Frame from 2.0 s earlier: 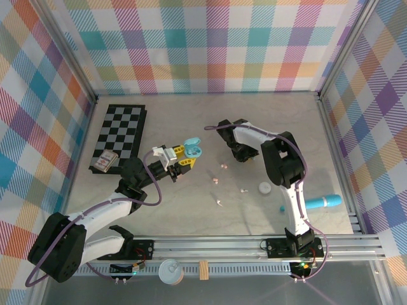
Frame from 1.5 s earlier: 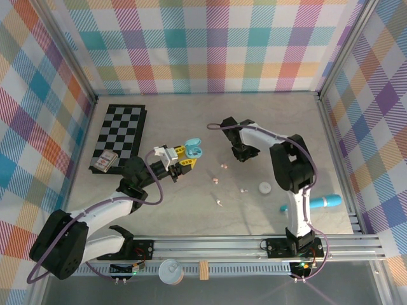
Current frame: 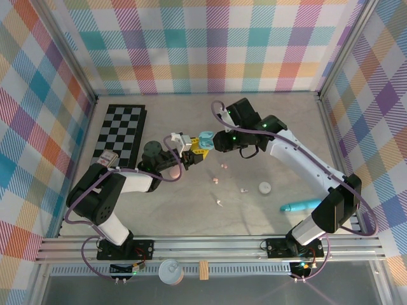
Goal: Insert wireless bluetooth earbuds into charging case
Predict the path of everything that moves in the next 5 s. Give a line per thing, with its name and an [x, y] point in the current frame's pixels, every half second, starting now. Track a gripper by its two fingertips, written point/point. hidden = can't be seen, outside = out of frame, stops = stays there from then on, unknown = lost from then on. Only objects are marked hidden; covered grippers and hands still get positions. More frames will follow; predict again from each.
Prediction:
blue charging case: [206, 140] [206, 141] [205, 141] [205, 141] [205, 141] [204, 141] [203, 142] [202, 139] [200, 136] [201, 139] [216, 137]
robot's left gripper: [205, 143]/[208, 149] [206, 144]/[208, 150] [206, 144]/[208, 150] [205, 143]/[208, 149] [205, 142]/[207, 149] [203, 142]/[206, 148] [201, 141]/[204, 147] [200, 137]/[203, 144] [199, 134]/[202, 141] [198, 132]/[204, 143] [194, 136]/[207, 157]
robot's right gripper: [217, 141]/[221, 140] [211, 139]/[215, 138] [209, 140]/[214, 139] [209, 138]/[215, 137] [209, 138]/[222, 133] [198, 123]/[215, 121] [204, 130]/[220, 129] [205, 129]/[211, 135] [199, 127]/[199, 132] [200, 130]/[201, 133] [219, 132]/[221, 135]

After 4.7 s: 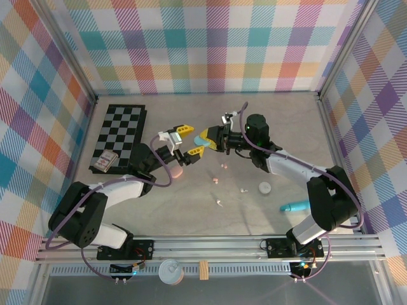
blue charging case: [202, 140] [226, 135] [227, 136] [229, 137] [229, 138] [229, 138] [229, 138] [229, 138] [229, 138] hidden hidden
pink charging case: [176, 172] hidden hidden [176, 172] hidden hidden hidden [179, 169] [185, 161] [195, 157] [200, 158]
robot's left gripper: [194, 129]/[204, 145] [198, 142]/[211, 162] [194, 145]/[210, 163] [183, 148]/[201, 163] [172, 146]/[189, 161] [167, 163]/[181, 176] [169, 171]/[178, 180] [173, 173]/[178, 179] [179, 164]/[184, 170] [191, 157]/[195, 163] [199, 160]/[202, 167]
robot's right gripper: [202, 132]/[203, 135] [226, 127]/[228, 130] [225, 126]/[228, 129] [228, 130]/[233, 134] [237, 124]/[252, 131] [239, 132]/[256, 136] [240, 133]/[257, 137] [240, 133]/[257, 137] [235, 135]/[249, 140] [218, 145]/[227, 151] [205, 148]/[213, 153]

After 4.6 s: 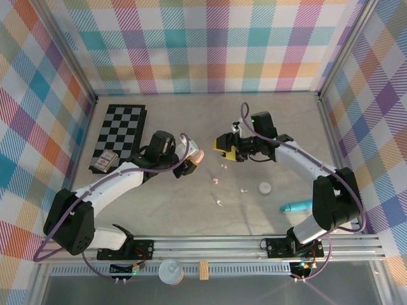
pink charging case: [197, 157] [200, 158] [203, 159] [202, 159] [205, 144] [205, 135] [203, 132] stops
robot's left gripper: [193, 158]/[197, 165] [199, 160]/[202, 167] [199, 160]/[202, 167] [198, 157]/[203, 168] [191, 142]/[202, 158] [194, 129]/[205, 143] [199, 125]/[206, 137] [203, 128]/[208, 138] stops
robot's right gripper: [214, 146]/[223, 152] [205, 149]/[211, 154] [203, 151]/[207, 155] [203, 153]/[205, 155] [210, 138]/[211, 140] [211, 124]/[210, 127] [209, 122]/[207, 126] stops

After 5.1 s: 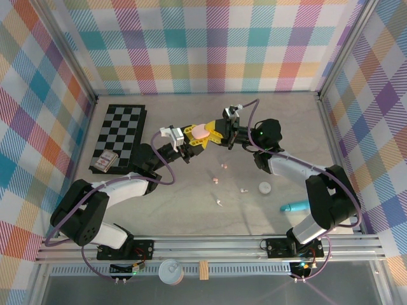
pink charging case: [200, 132] [201, 133] [203, 142] [205, 146] [206, 150] [207, 152] [207, 152] [207, 151] [203, 152] stops
robot's left gripper: [204, 130]/[208, 137] [204, 131]/[208, 138] [206, 140]/[209, 148] [210, 151]/[211, 159] [210, 152]/[211, 160] [210, 152]/[211, 160] [210, 153]/[211, 161] [210, 154]/[211, 162] [205, 154]/[207, 162] stops
robot's right gripper: [207, 125]/[206, 128] [209, 123]/[207, 133] [225, 133]/[234, 131] [219, 160]/[231, 139] [214, 154]/[227, 134] [215, 152]/[229, 132] [216, 143]/[233, 124] [217, 140]/[234, 122] [240, 123]/[257, 118] [231, 146]/[244, 150] [214, 162]/[223, 165]

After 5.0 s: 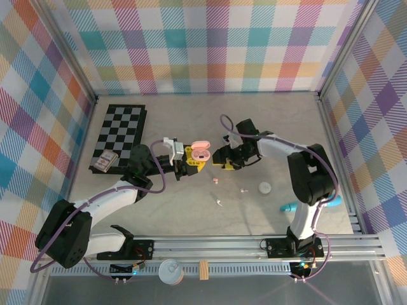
pink earbud: [216, 180] [216, 180] [215, 181] [215, 181] [215, 182] [214, 183] [214, 183] [222, 174] [233, 174] [233, 170] hidden
robot's right gripper: [214, 162]/[223, 165] [208, 168]/[216, 168] [207, 174]/[216, 174] [208, 177]/[216, 177] [210, 181]/[217, 181] [212, 181]/[216, 181] [213, 181]/[216, 181] [221, 170]/[224, 170] [234, 170]/[237, 171] [235, 165]/[239, 166] [220, 149]/[224, 150]

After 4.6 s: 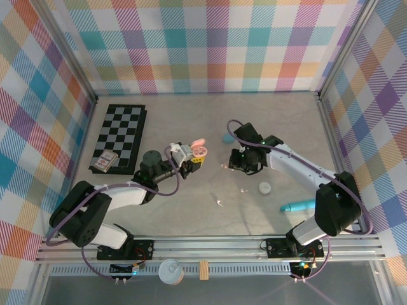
pink charging case: [199, 149] [204, 151] [209, 154] [210, 154] [209, 151] [203, 148] [196, 147] [195, 148] [194, 148] stops
pink earbud: [232, 169] hidden hidden hidden hidden [201, 152] [194, 151] [193, 151] [192, 152] stops
robot's left gripper: [200, 150]/[204, 157] [208, 154]/[212, 161] [213, 154]/[216, 161] [213, 154]/[217, 161] [213, 150]/[217, 157] [203, 147]/[207, 154] [197, 147]/[202, 154] stops
robot's right gripper: [233, 164]/[237, 164] [218, 148]/[222, 149] [210, 151]/[214, 151] [208, 152]/[212, 152] [209, 149]/[221, 149] [234, 152]/[246, 154] [231, 162]/[240, 167] [219, 161]/[227, 166] [218, 157]/[225, 163] [220, 152]/[228, 157] [217, 150]/[225, 154]

